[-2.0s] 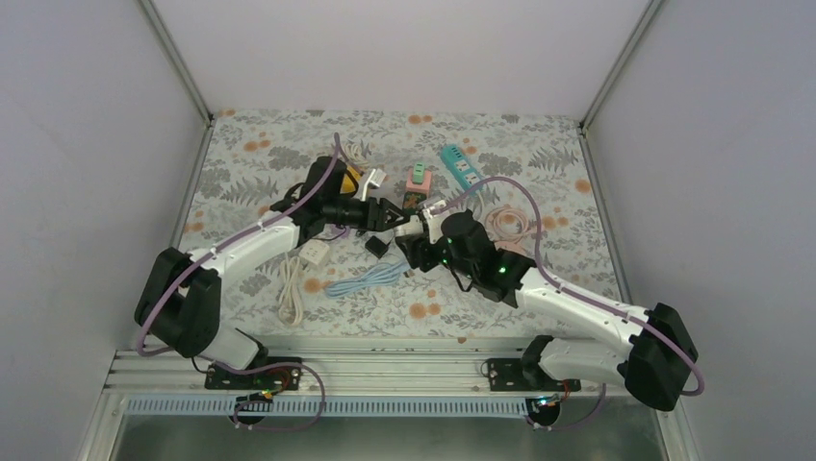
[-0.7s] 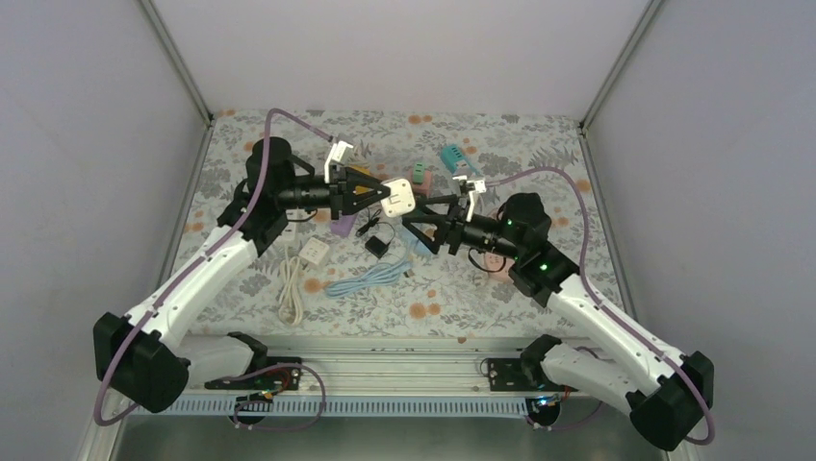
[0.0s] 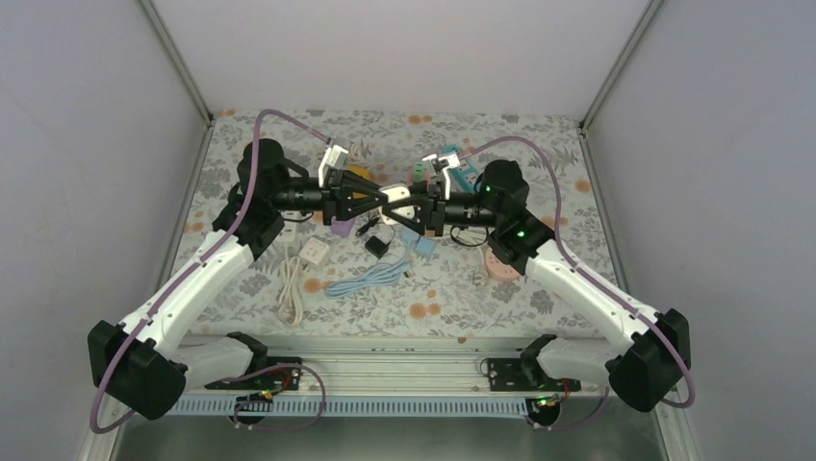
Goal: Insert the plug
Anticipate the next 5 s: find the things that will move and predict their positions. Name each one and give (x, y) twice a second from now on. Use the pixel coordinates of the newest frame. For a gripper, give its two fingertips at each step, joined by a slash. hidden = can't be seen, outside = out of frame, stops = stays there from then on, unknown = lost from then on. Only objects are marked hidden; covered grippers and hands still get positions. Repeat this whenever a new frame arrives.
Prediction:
flat white plug adapter: (396, 201) (395, 203) (411, 203) (462, 209) hidden hidden hidden hidden hidden hidden hidden
robot's left gripper: (386, 194)/(386, 198) (386, 199)/(386, 203) (374, 182)/(386, 198) (333, 175)/(360, 181) (341, 196)/(365, 202) (346, 203)/(368, 209) stops
robot's right gripper: (383, 209)/(386, 200) (381, 214)/(382, 211) (389, 206)/(392, 204) (465, 219)/(471, 220) (498, 252)/(504, 254) (500, 260)/(505, 263) (498, 257)/(504, 260) (490, 248)/(496, 250) (490, 246)/(496, 248) (489, 248)/(495, 249) (486, 238)/(505, 242)

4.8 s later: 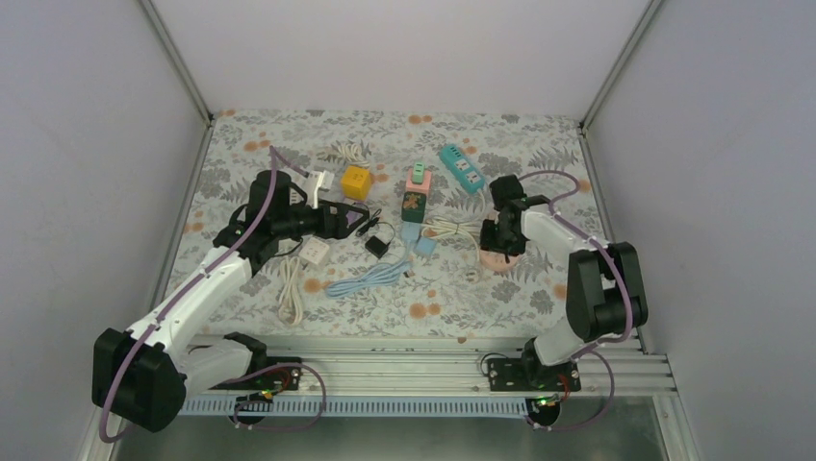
white cube adapter: (315, 252) (315, 252) (315, 252) (315, 252) (315, 252) (315, 252) hidden hidden hidden (385, 191) (396, 189)
robot's left gripper: (347, 209)/(368, 214) (350, 208)/(370, 212) (349, 208)/(370, 212) (347, 209)/(369, 212) (314, 202)/(344, 202) (295, 243)/(327, 239) (305, 248)/(336, 246) (312, 261)/(336, 262) (324, 240)/(349, 242) (374, 190)/(392, 205) (391, 179)/(405, 204)
robot's right gripper: (486, 246)/(501, 249) (491, 238)/(502, 241) (491, 238)/(497, 239) (490, 231)/(497, 232) (482, 199)/(506, 205) (466, 209)/(488, 212) (462, 212)/(484, 215) (462, 216)/(484, 220) (455, 220)/(477, 224) (439, 212)/(452, 210) (424, 215)/(433, 206)

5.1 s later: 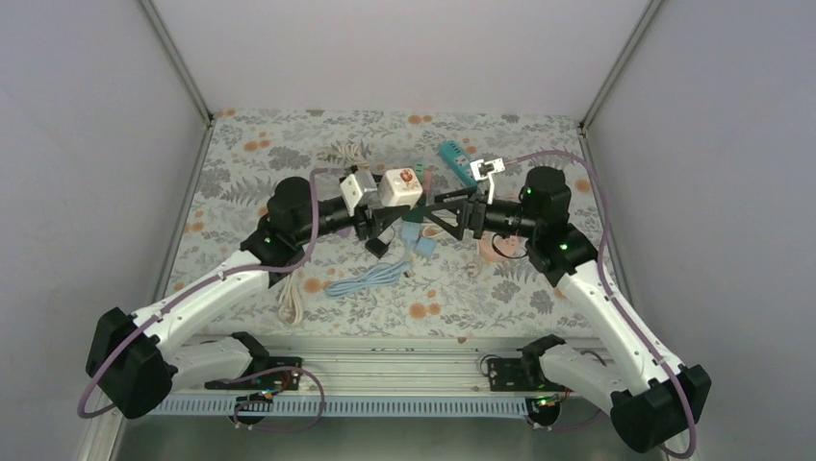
white cube adapter: (400, 188) (404, 198) (405, 206) (407, 210) hidden hidden hidden hidden hidden hidden hidden
robot's left gripper: (396, 180)/(408, 206) (399, 187)/(409, 217) (397, 198)/(406, 227) (395, 191)/(409, 238) (346, 170)/(382, 205) (287, 185)/(329, 197) (285, 188)/(328, 197) (288, 188)/(331, 199) stops
robot's right gripper: (424, 211)/(435, 200) (410, 208)/(431, 198) (392, 218)/(417, 211) (394, 214)/(411, 211) (467, 206)/(491, 208) (522, 214)/(546, 224) (510, 228)/(533, 237) stops

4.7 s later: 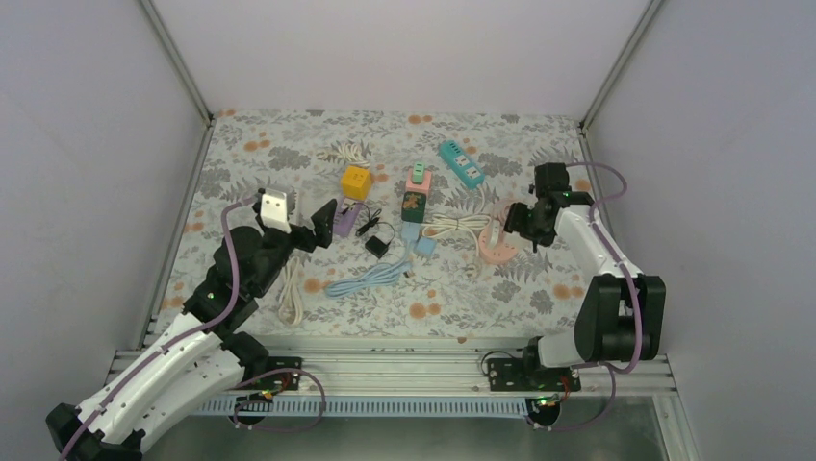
robot's right gripper: (507, 226)/(530, 235) (506, 230)/(528, 239) (502, 230)/(524, 239) (494, 233)/(517, 241) (491, 233)/(513, 240) (492, 231)/(514, 239) (499, 208)/(527, 218) (496, 211)/(523, 219) (455, 213)/(479, 217) (420, 236)/(443, 242) (410, 243)/(432, 247)

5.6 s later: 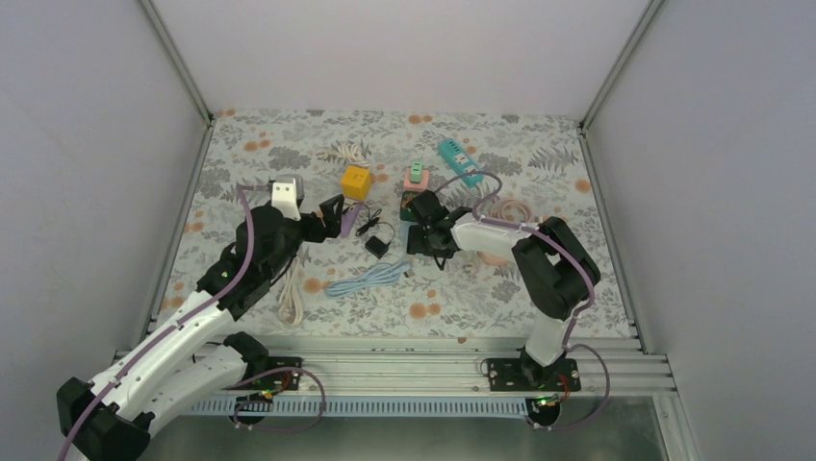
light blue plug: hidden hidden hidden (379, 213) (371, 218) (370, 218) hidden hidden (353, 181) hidden hidden
robot's left gripper: (302, 194)/(342, 197) (304, 195)/(343, 198) (329, 192)/(364, 200) (357, 199)/(375, 204) (365, 215)/(375, 216) (360, 218)/(373, 219) (367, 223)/(374, 224) (364, 218)/(370, 219) (341, 165)/(351, 167) (283, 187)/(295, 187) (269, 204)/(279, 203)
robot's right gripper: (411, 245)/(435, 248) (418, 250)/(435, 251) (408, 212)/(425, 209) (375, 212)/(388, 200) (359, 231)/(370, 215) (360, 229)/(371, 212) (354, 234)/(363, 217) (349, 238)/(370, 206) (409, 200)/(444, 186) (418, 217)/(452, 209) (415, 218)/(448, 210)

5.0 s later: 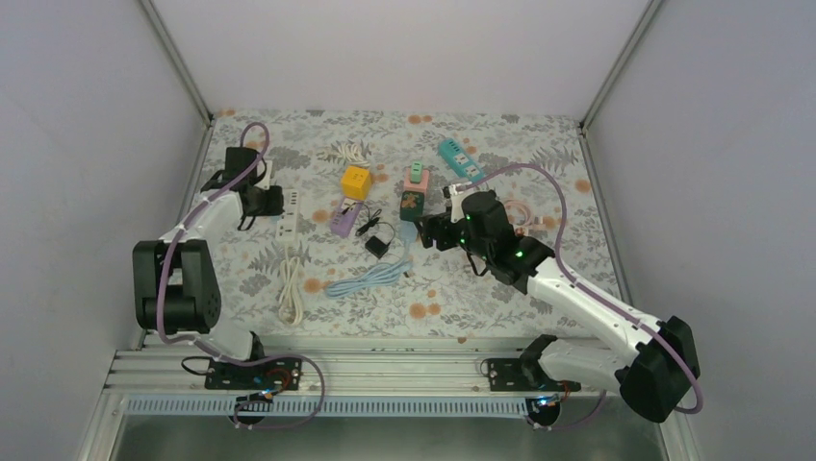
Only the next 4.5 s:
robot's left gripper: (269, 203)/(280, 203) (271, 203)/(282, 202) (275, 202)/(286, 202) (288, 198)/(299, 197) (284, 203)/(303, 201) (257, 155)/(291, 148) (258, 195)/(289, 189) (275, 210)/(301, 205) (278, 210)/(303, 205) (280, 206)/(306, 202)
robot's right gripper: (415, 218)/(448, 210) (413, 218)/(446, 209) (413, 218)/(446, 209) (413, 218)/(446, 210) (413, 220)/(446, 211) (413, 223)/(445, 214) (372, 239)/(396, 227) (359, 246)/(381, 235) (371, 250)/(384, 244) (357, 225)/(371, 221)

